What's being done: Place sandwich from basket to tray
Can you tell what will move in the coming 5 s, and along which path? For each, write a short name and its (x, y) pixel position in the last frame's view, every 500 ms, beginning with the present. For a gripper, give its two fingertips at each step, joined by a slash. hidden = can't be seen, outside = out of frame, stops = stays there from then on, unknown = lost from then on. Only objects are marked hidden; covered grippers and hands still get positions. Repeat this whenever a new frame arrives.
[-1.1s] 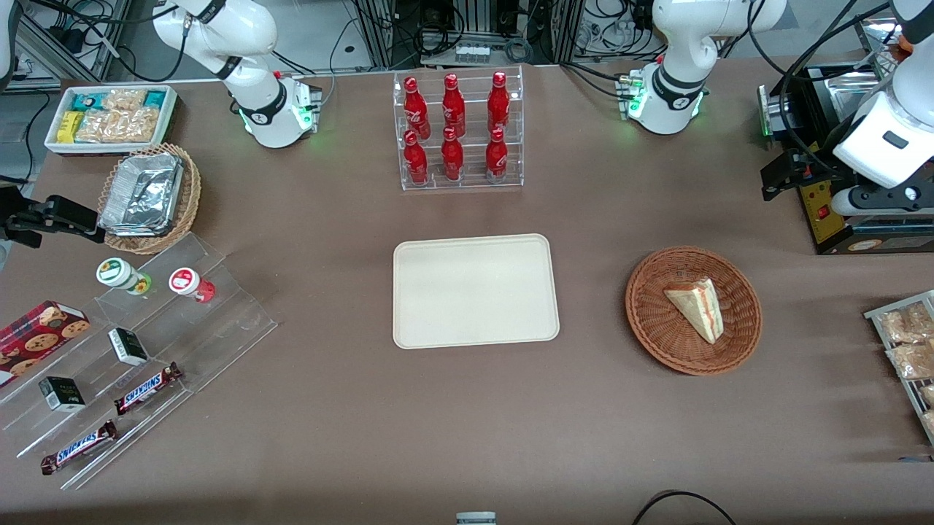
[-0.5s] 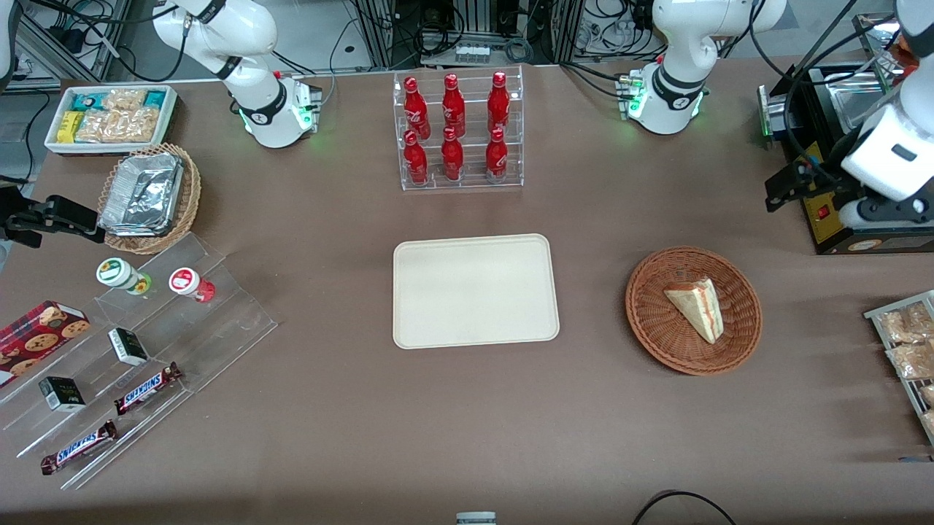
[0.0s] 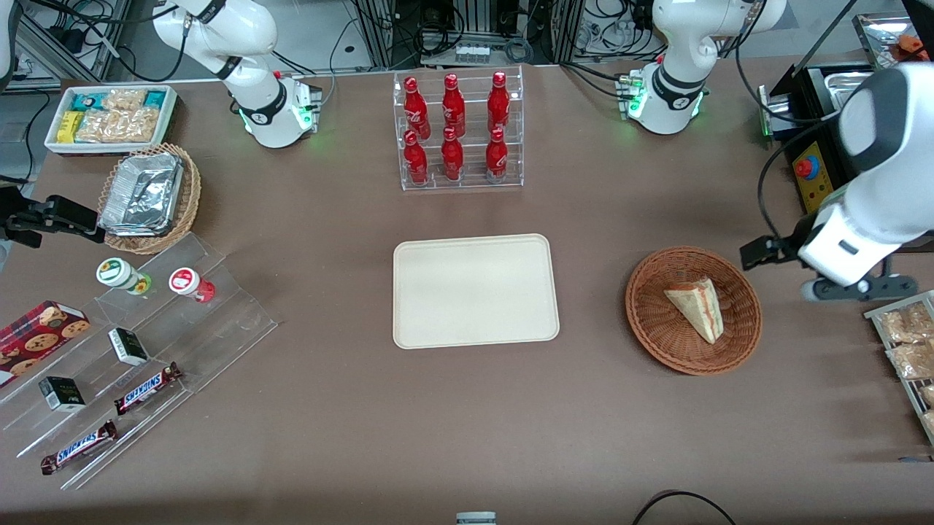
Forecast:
triangular sandwich: (698, 308) (698, 308) (698, 308) (698, 308) (698, 308) (698, 308) (701, 308) (669, 303) (597, 300) (527, 297) (489, 291)
gripper: (747, 265)/(801, 262) (727, 289)/(773, 281) (705, 303)/(742, 286) (683, 301)/(719, 286) (685, 303)/(720, 288) (685, 304)/(714, 292) (697, 300)/(709, 294) (676, 287)/(684, 285) (589, 273)/(598, 272) (517, 270)/(525, 270) (485, 267)/(492, 267)

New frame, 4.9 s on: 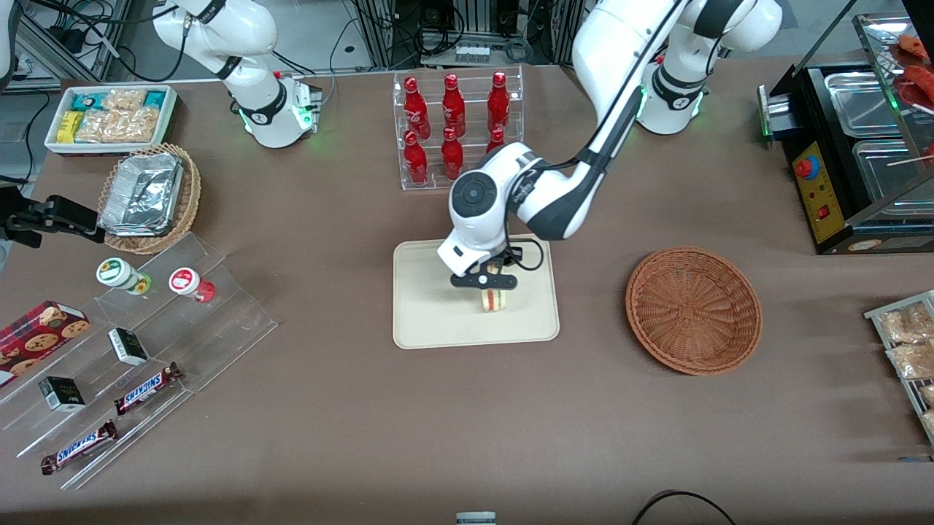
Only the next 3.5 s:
triangular sandwich: (492, 292) (477, 285) stops
gripper: (489, 267)/(496, 267) (475, 267)/(482, 267) (465, 268)/(487, 269) (473, 260)/(514, 260) (540, 270)/(589, 262) (629, 255)/(683, 249) (724, 222)/(782, 218) (761, 204)/(820, 201)

